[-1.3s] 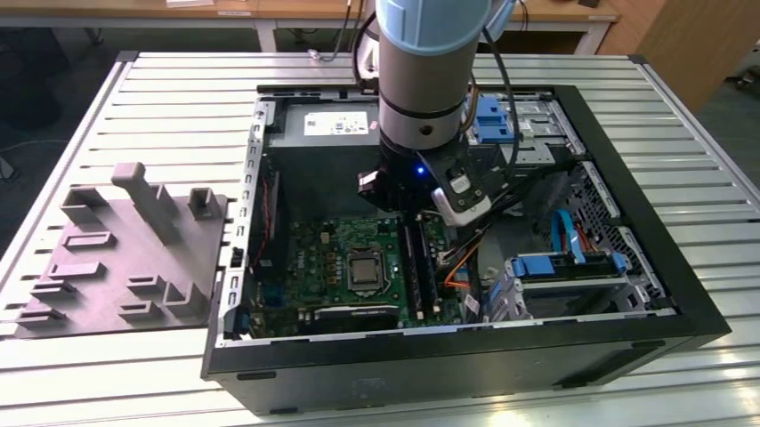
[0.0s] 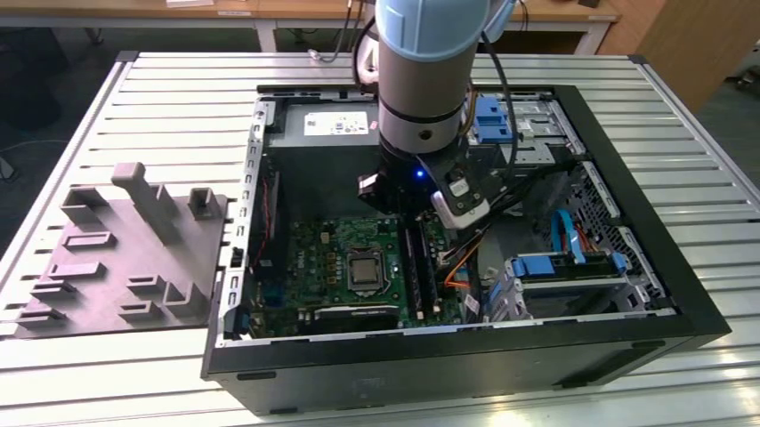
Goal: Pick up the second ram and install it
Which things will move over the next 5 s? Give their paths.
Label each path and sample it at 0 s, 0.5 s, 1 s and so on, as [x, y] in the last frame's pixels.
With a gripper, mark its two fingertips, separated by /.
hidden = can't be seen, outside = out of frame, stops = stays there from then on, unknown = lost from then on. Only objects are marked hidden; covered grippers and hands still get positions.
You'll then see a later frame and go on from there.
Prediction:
gripper: [409, 227]/[409, 227] [409, 227]/[409, 227] [409, 228]/[409, 228] [409, 228]/[409, 228] [409, 229]/[409, 229] [409, 229]/[409, 229] [410, 225]/[409, 225] [410, 223]/[410, 223] [410, 226]/[410, 226] [411, 233]/[411, 233] [413, 241]/[413, 241]

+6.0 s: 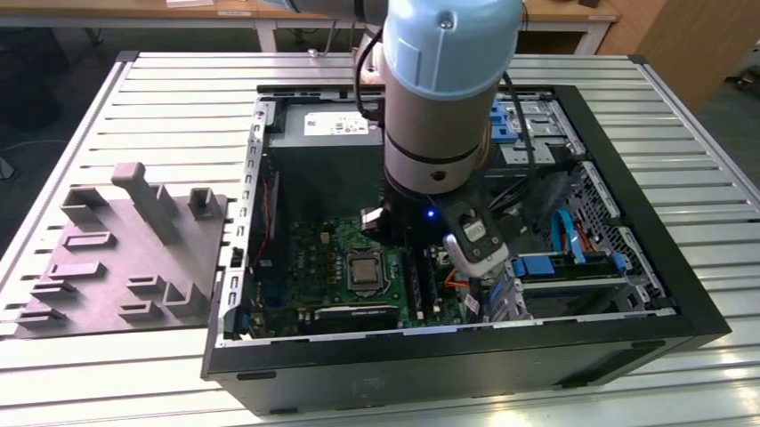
gripper: [416, 259]/[415, 259] [417, 267]/[417, 267] [418, 273]/[418, 273] [418, 273]/[418, 273] [418, 274]/[418, 274] [419, 277]/[419, 277] [420, 280]/[420, 280] stops

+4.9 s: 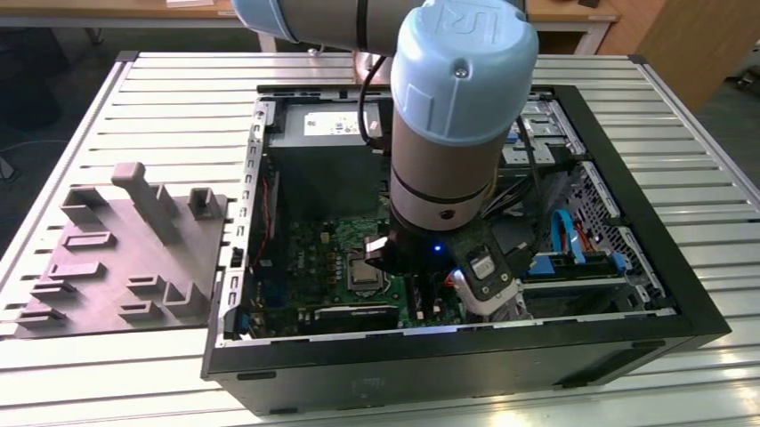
gripper: [420, 284]/[420, 284] [420, 285]/[420, 285] [420, 286]/[420, 286] [420, 286]/[420, 286] [420, 286]/[419, 286] [420, 286]/[419, 286] [420, 284]/[420, 284] [422, 278]/[422, 278] [423, 274]/[423, 274] [423, 272]/[422, 272] [421, 261]/[420, 261]

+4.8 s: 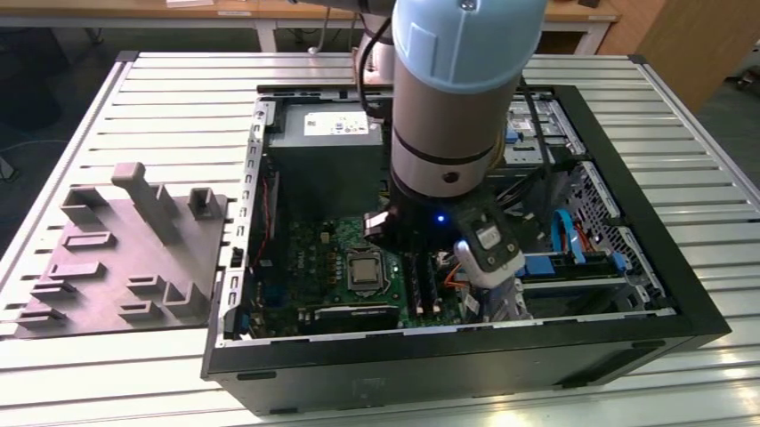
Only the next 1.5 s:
gripper: [421, 266]/[421, 266] [419, 254]/[419, 254] [418, 246]/[418, 246] [419, 243]/[419, 243]

